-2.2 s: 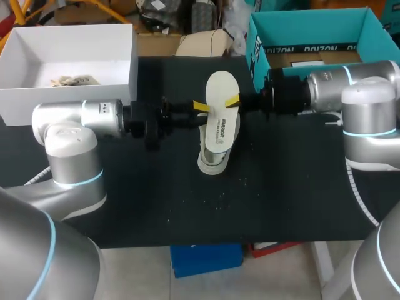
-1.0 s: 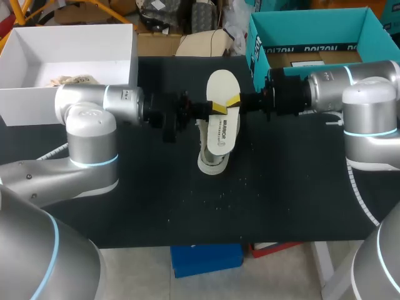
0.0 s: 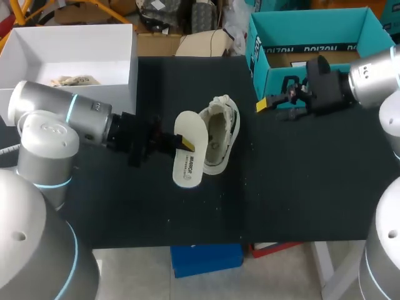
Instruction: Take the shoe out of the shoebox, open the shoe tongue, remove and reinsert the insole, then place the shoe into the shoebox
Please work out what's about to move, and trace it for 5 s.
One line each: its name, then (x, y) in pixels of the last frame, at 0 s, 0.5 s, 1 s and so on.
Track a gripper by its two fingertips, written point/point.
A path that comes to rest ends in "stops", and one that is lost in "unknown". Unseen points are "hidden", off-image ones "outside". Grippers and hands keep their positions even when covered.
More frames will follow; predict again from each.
white insole: (190, 149) (187, 157) (185, 163) (191, 162) (205, 151) (209, 143) (212, 140) (213, 144) (214, 144) (216, 139) (217, 135)
robot's left gripper: (194, 149)/(193, 151) (193, 151)/(192, 152) (188, 165)/(187, 167) (195, 164)/(194, 165) (206, 154)/(205, 155) (212, 147)/(211, 148) (218, 140)/(216, 142) (215, 142)/(205, 149) (208, 158)/(207, 159) (212, 150)/(210, 151) (215, 145)/(214, 146)
robot's right gripper: (257, 108)/(274, 118) (256, 116)/(280, 118) (258, 133)/(284, 122) stops

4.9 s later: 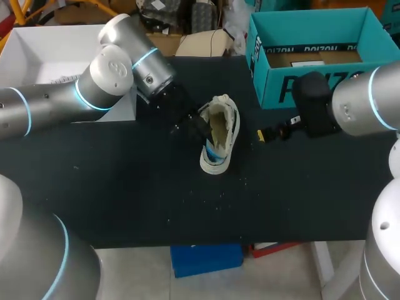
robot's left gripper: (215, 145)/(214, 146) (213, 142)/(212, 143) (215, 140)/(213, 141) (214, 136)/(205, 144) (212, 145)/(207, 149) (210, 148)/(210, 148) (213, 157)/(208, 160) (213, 143)/(204, 148) (206, 152)/(206, 153) (207, 154)/(207, 154) (211, 162)/(202, 163)

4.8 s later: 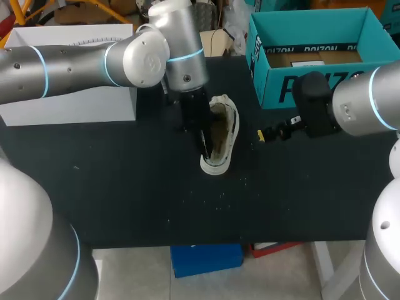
robot's left gripper: (210, 158)/(210, 158) (226, 145)/(206, 148) (214, 144)/(214, 144) (207, 151)/(207, 151) (213, 154)/(213, 154) (211, 127)/(211, 127) (198, 94)/(198, 94) (215, 94)/(215, 94) (216, 121)/(216, 121) (214, 125)/(214, 125) (208, 113)/(194, 118)

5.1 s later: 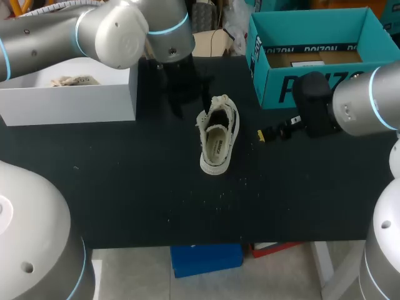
white insole: (217, 137) (217, 137) (217, 137) (217, 137) (217, 137) (217, 137) (216, 136) (215, 136) (212, 131) (203, 99) (184, 70)
white sneaker: (218, 134) (218, 134) (218, 134) (218, 134) (218, 134) (218, 134) (217, 134) (216, 134) (212, 128) (202, 97) (181, 69)
robot's left gripper: (207, 113)/(189, 118) (207, 125)/(187, 129) (208, 129)/(186, 131) (211, 131)/(183, 132) (210, 135)/(186, 134) (206, 135)/(200, 135) (204, 135)/(203, 135) (204, 135)/(203, 135) (200, 131)/(199, 131) (189, 102)/(188, 103) (175, 68)/(174, 69)

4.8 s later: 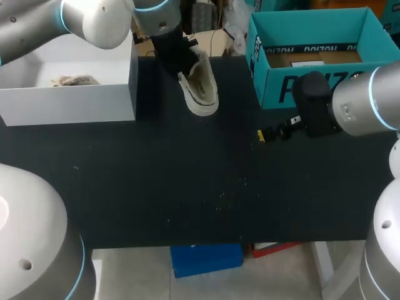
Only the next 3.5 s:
white insole: (198, 81) (163, 55) (107, 48) (74, 44) (75, 46) (81, 56) (91, 65) (91, 65)
white sneaker: (196, 78) (159, 55) (102, 50) (69, 45) (71, 47) (78, 56) (88, 66) (88, 66)
robot's left gripper: (183, 78)/(182, 79) (151, 60)/(151, 61) (101, 56)/(101, 57) (68, 52)/(68, 53) (68, 52)/(68, 53) (79, 64)/(79, 65) (90, 75)/(90, 76) (108, 65)/(101, 79)

